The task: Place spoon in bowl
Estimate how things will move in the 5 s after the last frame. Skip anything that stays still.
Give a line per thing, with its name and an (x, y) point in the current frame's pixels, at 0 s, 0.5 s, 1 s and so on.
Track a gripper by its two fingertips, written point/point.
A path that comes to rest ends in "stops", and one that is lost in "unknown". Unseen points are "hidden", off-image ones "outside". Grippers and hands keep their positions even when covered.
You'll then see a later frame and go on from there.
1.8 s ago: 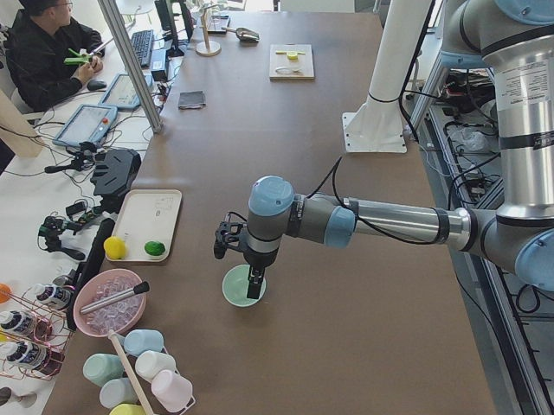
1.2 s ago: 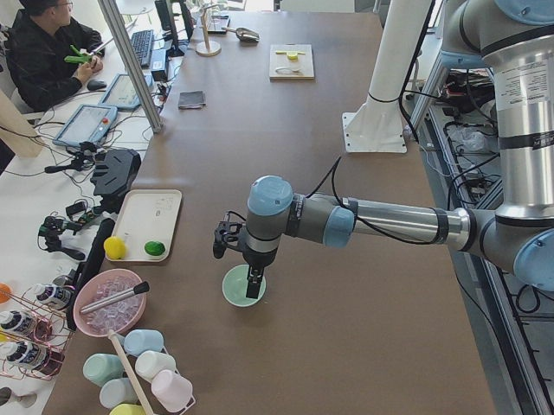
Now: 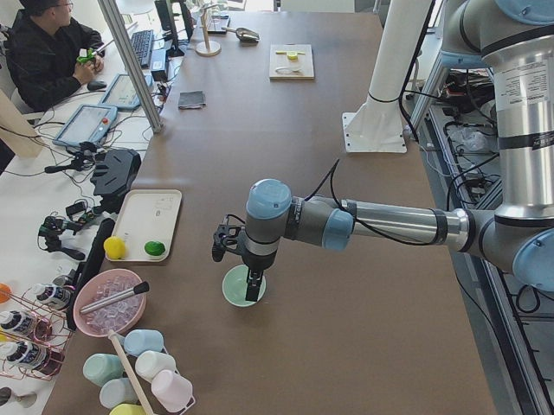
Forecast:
light green bowl: (244, 286) (244, 286) (244, 286) (244, 286) (244, 286) (244, 286) (244, 286) (244, 286) (238, 266) (229, 236) (220, 205)
robot's left gripper: (250, 298)/(255, 268) (252, 299)/(257, 269) (251, 298)/(256, 268) (236, 303)/(244, 273) (220, 324)/(226, 292) (225, 317)/(230, 287) (236, 311)/(242, 282) (239, 313)/(245, 285) (242, 309)/(245, 293) (246, 290)/(246, 289) (220, 236)/(221, 234)
robot's right gripper: (278, 6)/outside (278, 6)/outside (277, 6)/outside (270, 9)/(271, 1) (267, 11)/(268, 4) stops

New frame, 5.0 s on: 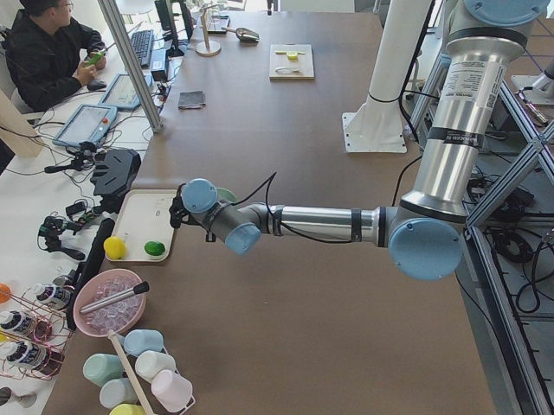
light green bowl: (219, 203) (230, 177) (240, 151) (251, 125) (257, 127) stops
robot's left gripper: (218, 232)/(218, 230) (207, 176)/(207, 175) (230, 146)/(230, 145) (254, 138)/(254, 137) (258, 139)/(258, 138) (259, 139)/(259, 132) (254, 134)/(254, 117) (246, 138)/(247, 121) (245, 139)/(246, 122) (241, 142)/(244, 125) (240, 149)/(243, 132)
robot's right gripper: (268, 14)/(269, 7) (268, 15)/(269, 8) (267, 17)/(269, 11) (268, 23)/(270, 17) (274, 34)/(277, 28) (277, 39)/(280, 32) (279, 49)/(280, 41) (280, 60)/(280, 51) (280, 67)/(280, 58) (281, 70)/(280, 62) (281, 70)/(280, 65)

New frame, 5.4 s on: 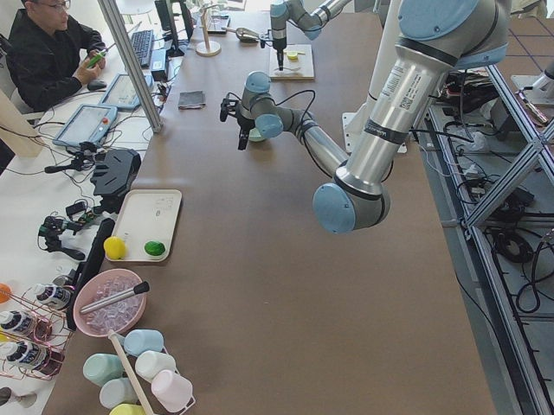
white spoon: (288, 70) (281, 70) (274, 71) (266, 87) (258, 102) (252, 114) (251, 119) (249, 125) (248, 130) stops
robot's left gripper: (240, 150)/(243, 132) (235, 150)/(238, 133) (220, 168)/(224, 149) (205, 211)/(213, 191) (206, 228)/(215, 207) (207, 231)/(215, 210) (207, 232)/(216, 211) (207, 232)/(215, 211) (206, 230)/(215, 209) stops
robot's right gripper: (280, 69)/(280, 68) (276, 67)/(276, 65) (262, 71)/(262, 70) (247, 85)/(248, 84) (241, 103)/(242, 102) (241, 112)/(241, 110) (240, 116)/(240, 114) (240, 122)/(240, 120) (237, 119)/(238, 111) (241, 90)/(240, 80) (257, 46)/(254, 38)

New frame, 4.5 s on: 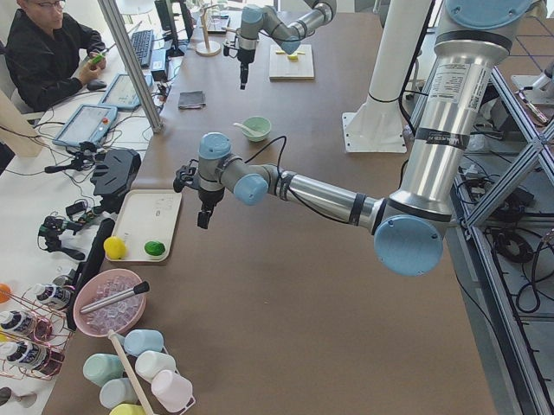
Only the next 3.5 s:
robot's left gripper: (204, 227)/(213, 207) (204, 228)/(213, 207) (204, 229)/(213, 208) (203, 246)/(213, 222) (217, 284)/(225, 255) (224, 291)/(231, 261) stops
robot's right gripper: (240, 91)/(240, 81) (256, 47)/(253, 38) (262, 23)/(262, 16) (267, 15)/(266, 9) stops

